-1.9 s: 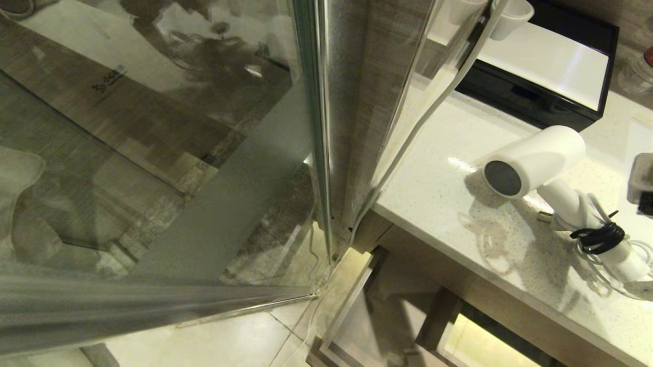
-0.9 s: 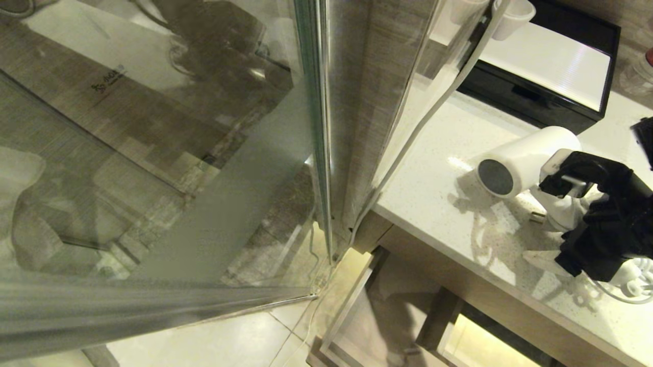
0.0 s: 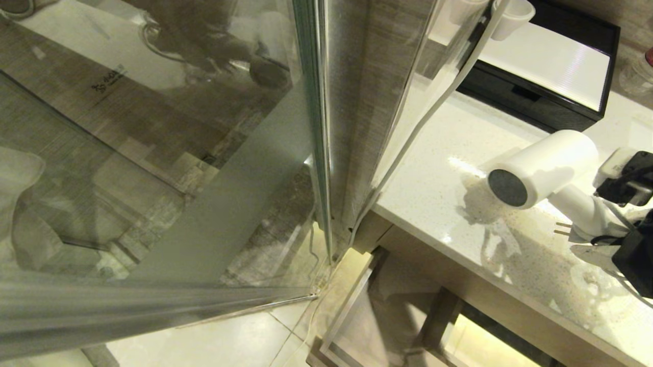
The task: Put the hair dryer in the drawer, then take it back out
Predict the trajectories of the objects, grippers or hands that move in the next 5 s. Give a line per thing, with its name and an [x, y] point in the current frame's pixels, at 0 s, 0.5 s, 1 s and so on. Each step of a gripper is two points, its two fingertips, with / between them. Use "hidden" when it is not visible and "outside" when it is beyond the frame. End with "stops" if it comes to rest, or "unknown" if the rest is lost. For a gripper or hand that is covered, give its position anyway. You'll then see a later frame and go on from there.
white hair dryer: [580, 209] [624, 211] [641, 230] [649, 247] hidden [651, 261] [652, 266] [650, 271] [649, 276] [649, 280] [648, 283]
wide wooden drawer: [449, 347] [449, 347] [451, 337] [456, 324] [463, 308] [470, 291] [473, 279] [477, 276] [480, 274] [483, 270] [488, 266]
robot's right gripper: [567, 251]/[588, 226] [611, 261]/[637, 235] outside outside outside outside outside outside outside outside outside

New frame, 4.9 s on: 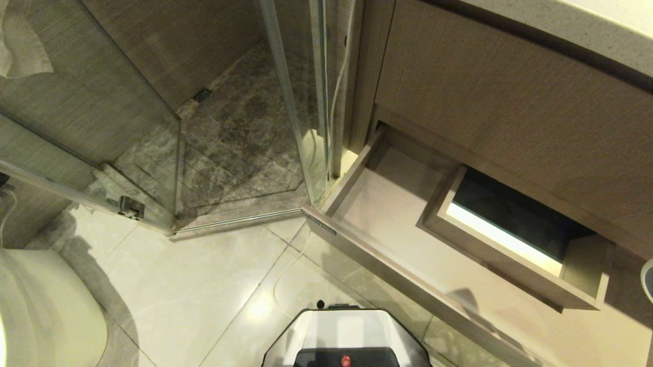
white hair dryer: [648, 282] [647, 284] [647, 283] [646, 286] [647, 288] [648, 289] [649, 290] [637, 269] [581, 239] [547, 223] [544, 221]
wide wooden drawer: [487, 266] [490, 265] [493, 271] [466, 253] [435, 243] [403, 237] [393, 234] stops
robot's right gripper: outside outside outside outside outside outside outside outside [579, 268]/[608, 258] [525, 244]/[548, 237] [529, 231]/[551, 224]

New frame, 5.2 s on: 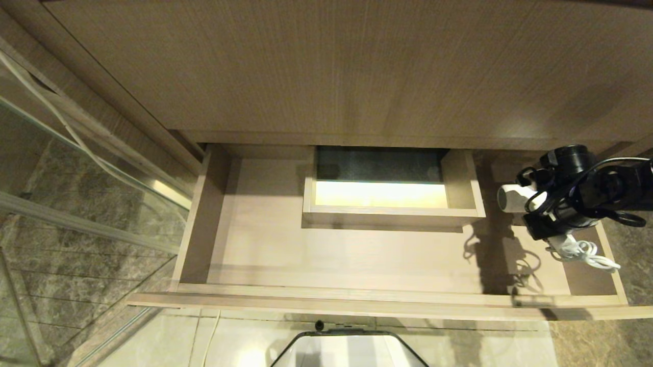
white hair dryer: [547, 221] [529, 212] [521, 213] [515, 214] stops
robot's right gripper: [530, 232]/[551, 225] [517, 221]/[536, 215] [506, 224]/[530, 215] [515, 218]/[551, 206] [541, 210]/[561, 204] [598, 202]/[599, 202] [646, 315]/[647, 315] [651, 348]/[652, 347] [647, 343]/[649, 342] [607, 334]/[608, 333] [597, 330]/[598, 329]

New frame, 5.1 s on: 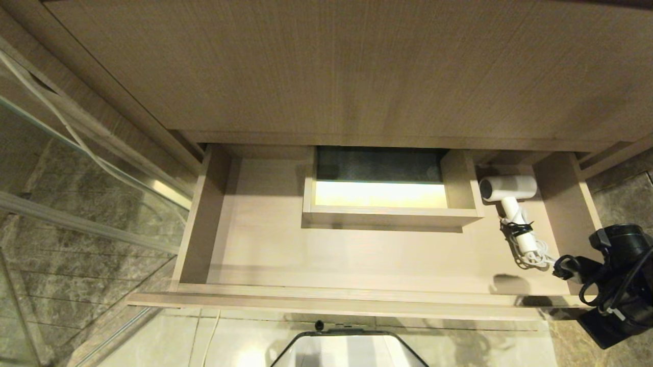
white hair dryer: [515, 214] [510, 185] [505, 157] hidden hidden hidden hidden hidden hidden hidden hidden
wide wooden drawer: [393, 234] [390, 212] [388, 190] [390, 178] [393, 168] [395, 163] stops
robot's right gripper: [596, 329]/[597, 328] [578, 267]/[579, 267] [572, 204]/[574, 204] [577, 200]/[579, 200] [587, 210]/[589, 210] [633, 250]/[635, 249] outside outside outside stops

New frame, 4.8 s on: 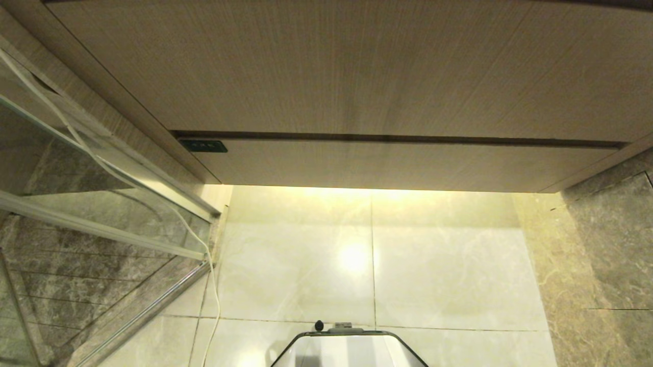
robot's right gripper: outside outside outside outside outside outside outside [584, 210]/[585, 209] [450, 206]/[465, 186] [424, 211]/[448, 179] [423, 216]/[448, 176]

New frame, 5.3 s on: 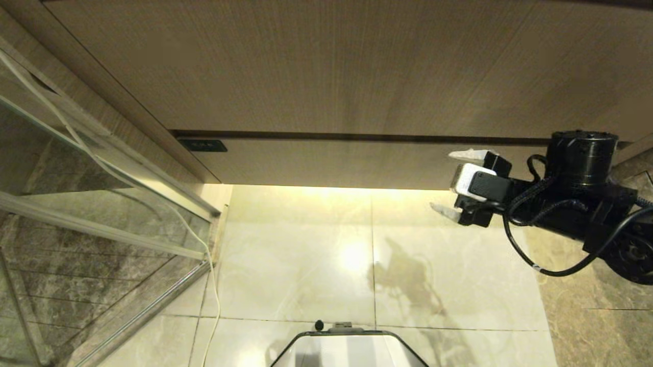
wide wooden drawer: [395, 163] [395, 163] [395, 163] [395, 163] [395, 163] [395, 163] [395, 163] [395, 165] [391, 178] [389, 191] [388, 193]
robot's right gripper: [430, 208]/[448, 158] [436, 192]/[453, 142] [433, 198]/[449, 150] [432, 199]/[448, 152] [426, 188]/[441, 144] [421, 187]/[435, 145] [423, 188]/[437, 148] [433, 199]/[448, 160] [443, 214]/[458, 175] [447, 221]/[462, 181] [478, 249]/[493, 205]

